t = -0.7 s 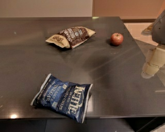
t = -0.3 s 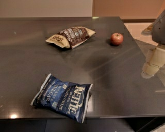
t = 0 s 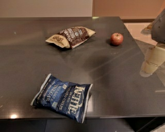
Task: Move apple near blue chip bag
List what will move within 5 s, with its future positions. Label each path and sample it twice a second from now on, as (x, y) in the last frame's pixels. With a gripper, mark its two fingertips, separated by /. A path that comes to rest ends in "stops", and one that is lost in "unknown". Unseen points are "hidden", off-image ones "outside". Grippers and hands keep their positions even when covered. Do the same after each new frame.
robot gripper: (144, 75)/(143, 32) (135, 63)/(136, 26) (130, 56)/(132, 26) (126, 51)/(128, 28) (122, 47)/(125, 30) (116, 45)/(120, 32) (111, 44)/(116, 35) (110, 44)/(115, 35) (111, 44)/(116, 35) (113, 43)/(115, 36) (112, 44)/(114, 37)

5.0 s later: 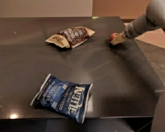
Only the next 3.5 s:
red apple: (116, 39) (111, 43) (105, 49) (99, 55) (93, 60) (89, 66) (87, 68) (86, 68)
robot gripper: (112, 44)/(114, 37) (109, 49)/(109, 41) (104, 55)/(103, 46) (99, 62)/(97, 51) (94, 67)/(92, 56) (91, 74)/(87, 61) (89, 76)/(84, 63) (88, 77)/(83, 63)

